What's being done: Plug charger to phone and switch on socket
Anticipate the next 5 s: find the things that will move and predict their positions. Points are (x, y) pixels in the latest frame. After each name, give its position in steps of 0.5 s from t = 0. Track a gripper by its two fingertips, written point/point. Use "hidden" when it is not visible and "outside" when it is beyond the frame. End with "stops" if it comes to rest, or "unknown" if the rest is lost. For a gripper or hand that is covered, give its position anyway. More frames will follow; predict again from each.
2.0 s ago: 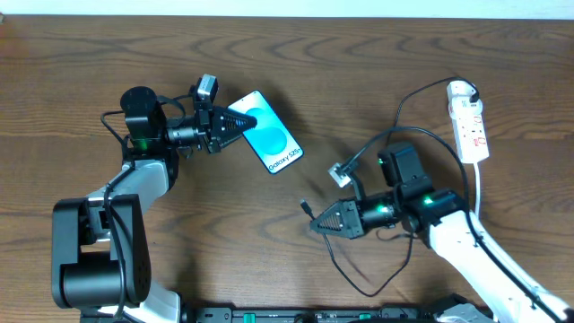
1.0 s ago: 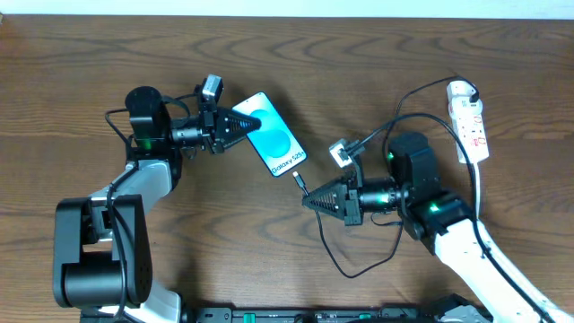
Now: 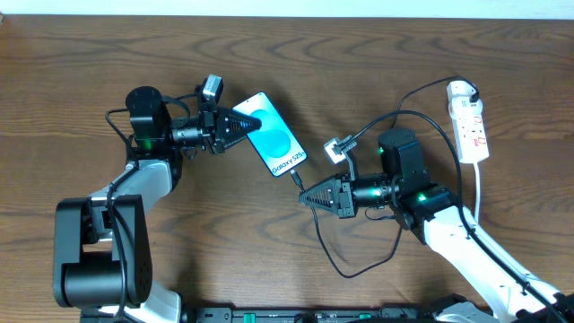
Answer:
Galaxy smartphone: (270, 134) (270, 134) (270, 134) (269, 133) (272, 127) (273, 127) (275, 126) (283, 124) (285, 122) (288, 121) (295, 126)
robot's left gripper: (259, 123)/(259, 123) (259, 123)/(259, 122) (259, 123)/(259, 122) (259, 123)/(259, 122) (262, 118)/(262, 117) (264, 117)/(264, 116) (269, 117)/(269, 117) (284, 122)/(284, 122) (287, 124)/(287, 124) (290, 126)/(290, 126) (299, 132)/(299, 132)
robot's right gripper: (301, 197)/(301, 197) (300, 196)/(300, 196) (300, 196)/(300, 196) (299, 193)/(299, 193) (299, 186)/(299, 186) (300, 185)/(300, 185) (301, 187)/(301, 187) (301, 187)/(301, 187) (301, 184)/(301, 184) (310, 176)/(310, 176) (300, 185)/(300, 184)

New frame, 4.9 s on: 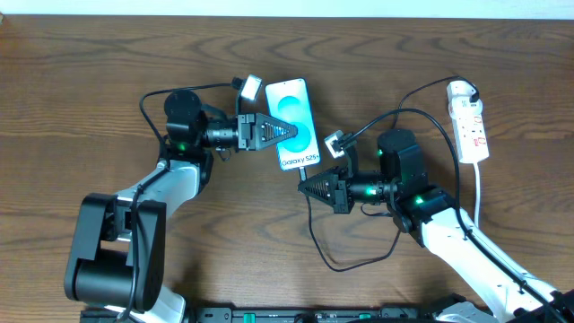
Galaxy smartphone: (293, 124) (293, 127) (286, 125) (286, 125) (285, 125) (284, 125) (284, 125) (288, 127) (297, 130) (307, 140) (308, 153)
black charger cable: (379, 181) (380, 183) (378, 181) (378, 181) (378, 181) (378, 181) (377, 181) (377, 182) (381, 184) (386, 188) (388, 192)
robot's left gripper: (297, 131)/(298, 131) (304, 142)/(304, 142) (291, 133)/(291, 133) (290, 132)/(290, 132) (290, 132)/(290, 132) (289, 132)/(289, 132) (289, 131)/(289, 131) (294, 142)/(294, 142) (294, 129)/(294, 129) (316, 146)/(316, 146) (310, 163)/(311, 163)
robot's right gripper: (300, 185)/(300, 185) (299, 187)/(305, 181) (304, 198)/(314, 185) (317, 187)/(333, 175) (283, 199)/(303, 185) (289, 187)/(289, 187) (282, 185)/(282, 185) (274, 196)/(299, 182) (316, 188)/(363, 170) (339, 185)/(389, 174) (339, 185)/(388, 175)

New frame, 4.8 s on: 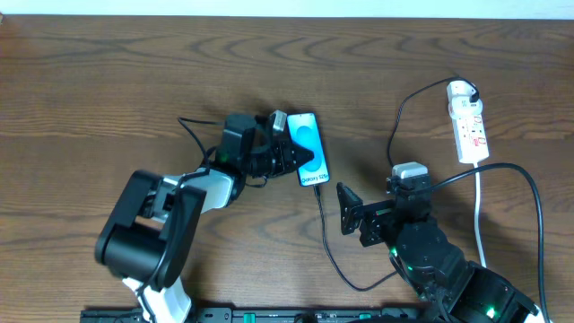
Galaxy smartphone: (309, 149) (307, 159) (306, 162) (306, 163) (307, 161) (302, 161) (291, 156) (309, 167) stops
robot's left gripper: (312, 155)/(313, 155) (310, 167)/(311, 167) (309, 169)/(311, 167) (307, 170)/(311, 168) (306, 168)/(311, 166) (300, 170)/(305, 168) (290, 167)/(296, 165) (305, 179)/(311, 179) (301, 171)/(309, 172) (293, 168)/(294, 168) (285, 160)/(285, 159)
robot's right gripper: (340, 185)/(389, 175) (334, 185)/(383, 176) (328, 185)/(377, 177) (318, 187)/(365, 184) (317, 185)/(362, 189) (320, 188)/(365, 193) stops

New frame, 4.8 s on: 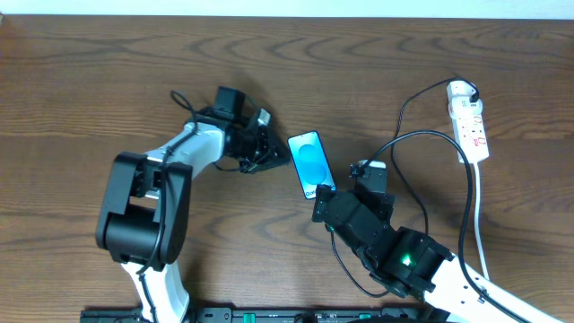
robot's right gripper: (319, 187)/(364, 191) (330, 192)/(354, 194) (377, 185)/(377, 185) (428, 182)/(428, 182) (448, 175)/(448, 175) (469, 144)/(469, 144) (492, 144)/(492, 144) (496, 127)/(496, 127) (490, 119)/(490, 119) (483, 113)/(483, 113) (482, 115)/(482, 115)

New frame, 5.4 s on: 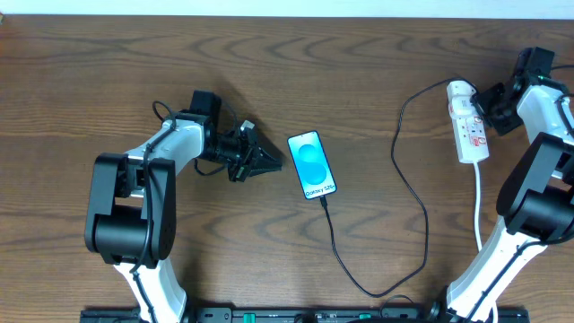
robot's right gripper: (484, 114)/(484, 114) (479, 116)/(479, 116) (477, 116)/(477, 116) (476, 116)/(476, 116) (469, 119)/(469, 119) (475, 115)/(475, 115) (484, 110)/(484, 110) (488, 111)/(488, 111) (484, 116)/(484, 116) (485, 113)/(485, 113) (480, 117)/(480, 117)

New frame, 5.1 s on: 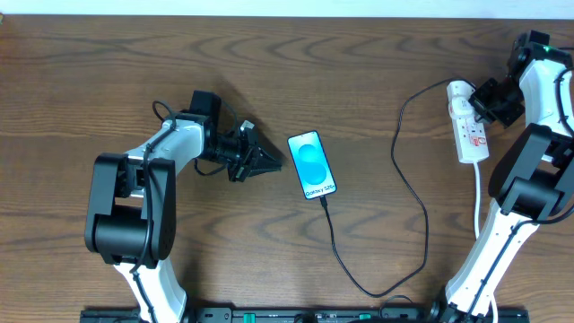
robot's left gripper: (280, 166)/(281, 165) (280, 166)/(281, 165) (280, 166)/(280, 165) (278, 169)/(282, 162) (269, 179)/(287, 153) (261, 182)/(283, 154) (249, 179)/(275, 153) stops
robot's right gripper: (480, 118)/(480, 118) (522, 81)/(522, 81) outside outside (543, 135)/(562, 143) (499, 237)/(543, 228) (518, 269)/outside (513, 275)/outside (500, 287)/outside (487, 299)/(550, 260) (475, 224)/(529, 210)

